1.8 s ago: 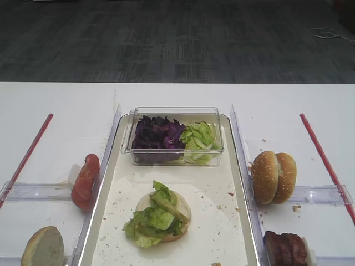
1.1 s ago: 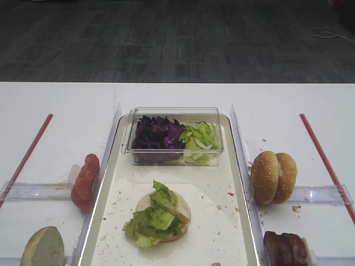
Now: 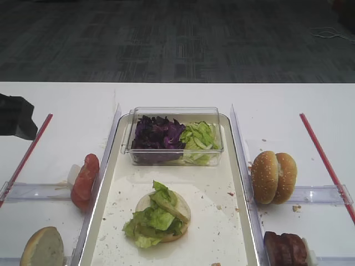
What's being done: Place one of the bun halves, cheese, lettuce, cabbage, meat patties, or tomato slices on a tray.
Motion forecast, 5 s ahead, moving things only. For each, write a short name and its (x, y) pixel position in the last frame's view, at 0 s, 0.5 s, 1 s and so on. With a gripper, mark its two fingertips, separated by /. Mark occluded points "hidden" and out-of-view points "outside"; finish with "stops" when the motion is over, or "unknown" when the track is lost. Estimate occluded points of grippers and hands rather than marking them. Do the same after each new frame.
robot's left gripper: outside/(26, 132) (10, 167)/(42, 167) (12, 164)/(41, 164) (45, 147)/(74, 147) (62, 158)/(91, 159) (65, 169)/(93, 169) (79, 177)/(103, 177) (83, 172)/(105, 172) (81, 172)/(103, 173) (83, 177)/(102, 178) (86, 176)/(100, 176)

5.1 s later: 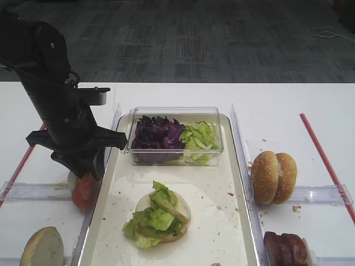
overlapping red tomato slices: (87, 178) (87, 178) (87, 178) (86, 177) (84, 177) (82, 164) (81, 161) (113, 168) (136, 162) (148, 157) (157, 161)
robot's left gripper: (87, 175)/(100, 176) (89, 174)/(98, 174) (89, 173)/(91, 173) (89, 173)/(90, 173) (87, 170)/(88, 170) (85, 161)/(86, 161) (83, 156)/(85, 156) (113, 166)/(114, 166) (139, 158)/(140, 157) (146, 158)/(147, 158) (161, 149)/(162, 149)

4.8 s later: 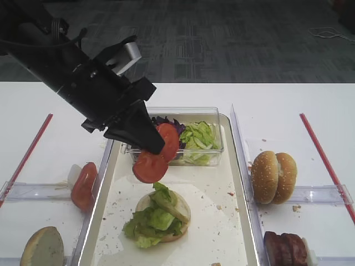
overlapping red tomato slices: (156, 154) (159, 178) (160, 207) (161, 208) (159, 206) (158, 205) (157, 206) (154, 209) stops
robot's left gripper: (159, 149)/(160, 149) (161, 176)/(162, 175) (163, 201)/(163, 201) (161, 204)/(162, 203) (158, 197)/(158, 196) (156, 200)/(157, 200) (155, 201)/(158, 198) (152, 205)/(162, 194) (151, 205)/(166, 188) (152, 202)/(168, 185) (152, 201)/(168, 184)

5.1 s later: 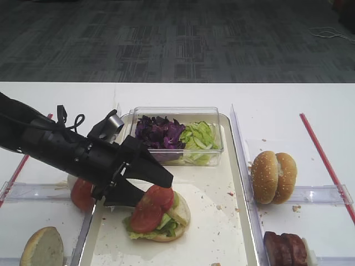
robot's left gripper: (152, 201)/(168, 184) (150, 204)/(166, 189) (148, 202)/(168, 195) (140, 181)/(164, 182) (128, 157)/(154, 166) (115, 145)/(141, 157) (102, 137)/(128, 150) (61, 124)/(89, 132) (15, 122)/(45, 126) (9, 106)/(40, 109) outside/(9, 113)

